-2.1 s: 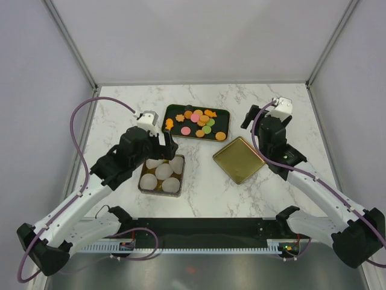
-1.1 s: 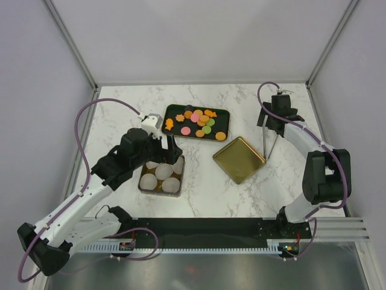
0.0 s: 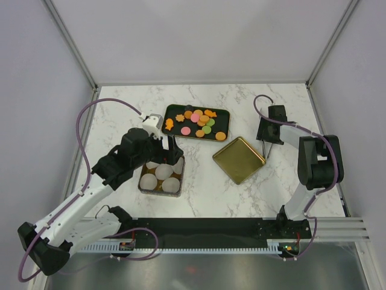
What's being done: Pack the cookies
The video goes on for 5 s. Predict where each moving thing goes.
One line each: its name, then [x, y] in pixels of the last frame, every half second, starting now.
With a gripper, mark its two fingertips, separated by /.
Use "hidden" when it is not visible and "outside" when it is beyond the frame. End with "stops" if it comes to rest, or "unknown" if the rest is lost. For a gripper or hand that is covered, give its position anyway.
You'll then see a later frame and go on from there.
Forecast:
metal tongs: [269, 137] [268, 123] [245, 122] [219, 128] [214, 128] [213, 129] [213, 128] [213, 128] [213, 128] [213, 128] [206, 130]
round orange cookie: [204, 119] [204, 119] [204, 119] [204, 119] [204, 119] [204, 119] [204, 119] [204, 119] [204, 118] [203, 118] [191, 119]
robot's left gripper: [163, 147]/[182, 151] [164, 147]/[183, 152] [161, 147]/[181, 151] [154, 147]/[175, 150] [153, 147]/[174, 150] [153, 147]/[174, 150] [153, 147]/[174, 149] [153, 147]/[174, 150] [153, 147]/[174, 150] [153, 147]/[173, 149] [147, 152]/[163, 150]
robot's right gripper: [261, 139]/[275, 142] [265, 125]/[274, 127] [237, 125]/[246, 125] [212, 130]/[220, 127] [211, 131]/[221, 128] [211, 132]/[220, 129] [213, 130]/[223, 128] [211, 131]/[221, 129] [213, 131]/[220, 129] [212, 130]/[219, 129] [205, 135]/[212, 133]

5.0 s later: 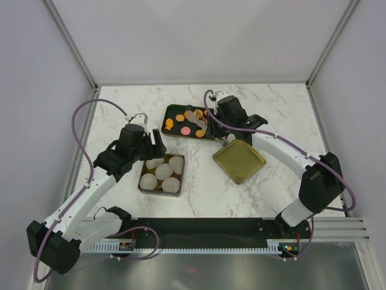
metal tongs: [207, 129] [183, 153] [174, 166] [171, 167] [170, 165] [170, 163] [178, 154] [203, 136] [210, 132] stops
round orange cookie: [192, 117] [164, 144] [154, 160] stops
robot's left gripper: [148, 150]/[165, 148] [134, 158]/[149, 151] [130, 151]/[146, 143] [131, 150]/[146, 144] [132, 150]/[147, 144] stops
robot's right gripper: [207, 133]/[214, 131] [185, 157]/[191, 153] [175, 175]/[180, 170] [171, 171]/[176, 166] [170, 172]/[177, 166] [170, 172]/[178, 165] [176, 153]/[184, 148] [205, 133]/[214, 130] [207, 136]/[216, 133] stops

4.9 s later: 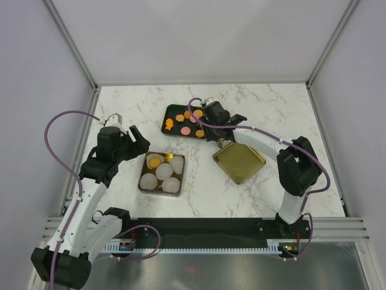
metal tongs: [210, 132] [210, 132] [210, 132] [209, 128] [199, 146] [189, 166] [183, 177] [187, 165] [199, 145] [214, 140] [224, 137]
round orange cookie: [201, 123] [201, 123] [201, 123] [198, 117] [185, 135] [172, 157] [166, 170] [165, 172] stops
robot's right gripper: [208, 136]/[217, 133] [209, 136]/[216, 134] [210, 136]/[215, 134] [208, 132]/[214, 130] [184, 161]/[189, 157] [184, 178]/[189, 174] [184, 181]/[191, 175] [184, 178]/[192, 171] [210, 137]/[219, 134] [224, 138]/[234, 136] [223, 140]/[233, 138]

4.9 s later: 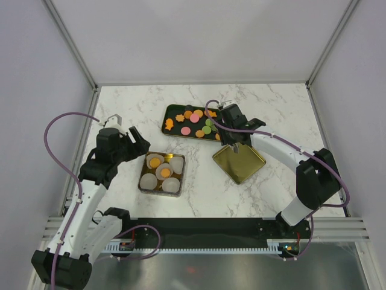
metal tongs: [224, 137] [225, 138] [226, 140] [226, 140] [226, 138] [225, 136] [223, 135] [213, 141] [202, 148] [198, 160] [194, 170]
round black cookie: [217, 129] [217, 129] [217, 129] [217, 129] [216, 127] [216, 125] [214, 124] [201, 131] [186, 138] [181, 150] [176, 161]
robot's right gripper: [223, 140]/[233, 137] [223, 142]/[233, 139] [225, 143]/[234, 140] [225, 143]/[234, 140] [226, 143]/[233, 141] [226, 140]/[233, 138] [226, 136]/[233, 134] [218, 141]/[224, 139] [194, 161]/[199, 156] [192, 171]/[197, 166] [195, 174]/[201, 169]

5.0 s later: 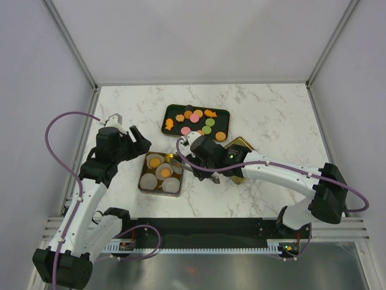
metal tongs: [194, 170] [194, 170] [194, 170] [194, 167] [199, 150] [210, 136] [213, 134] [217, 132] [220, 131] stops
robot's right gripper: [195, 174]/[201, 169] [195, 174]/[202, 168] [195, 174]/[202, 168] [194, 175]/[202, 168] [192, 169]/[200, 163] [218, 134]/[227, 131] [219, 134]/[228, 131] [217, 136]/[227, 133] [218, 134]/[227, 132] [218, 134]/[227, 131] [222, 131]/[228, 130]

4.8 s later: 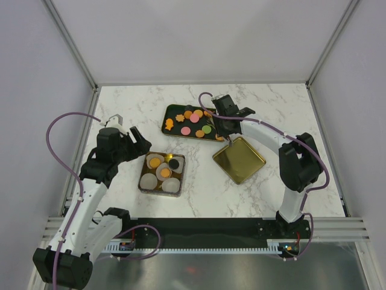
metal tongs: [220, 130] [223, 124] [193, 147] [169, 181] [167, 187] [180, 167] [193, 147] [208, 134] [213, 136] [211, 140] [212, 141]
round green cookie: [211, 121] [213, 113] [176, 137] [148, 175] [149, 182] stops
robot's left gripper: [135, 149]/[150, 143] [135, 149]/[150, 143] [135, 149]/[150, 143] [129, 135]/[145, 129] [129, 137]/[144, 131] [129, 137]/[144, 131] [129, 137]/[144, 131] [131, 140]/[146, 135] [132, 147]/[148, 141] stops
robot's right gripper: [220, 134]/[226, 132] [223, 126]/[229, 125] [196, 142]/[202, 139] [172, 183]/[177, 177] [170, 190]/[175, 183] [168, 189]/[175, 181] [174, 170]/[182, 162] [213, 134]/[222, 131] [211, 141]/[219, 138] [210, 144]/[218, 141] [211, 146]/[219, 142]

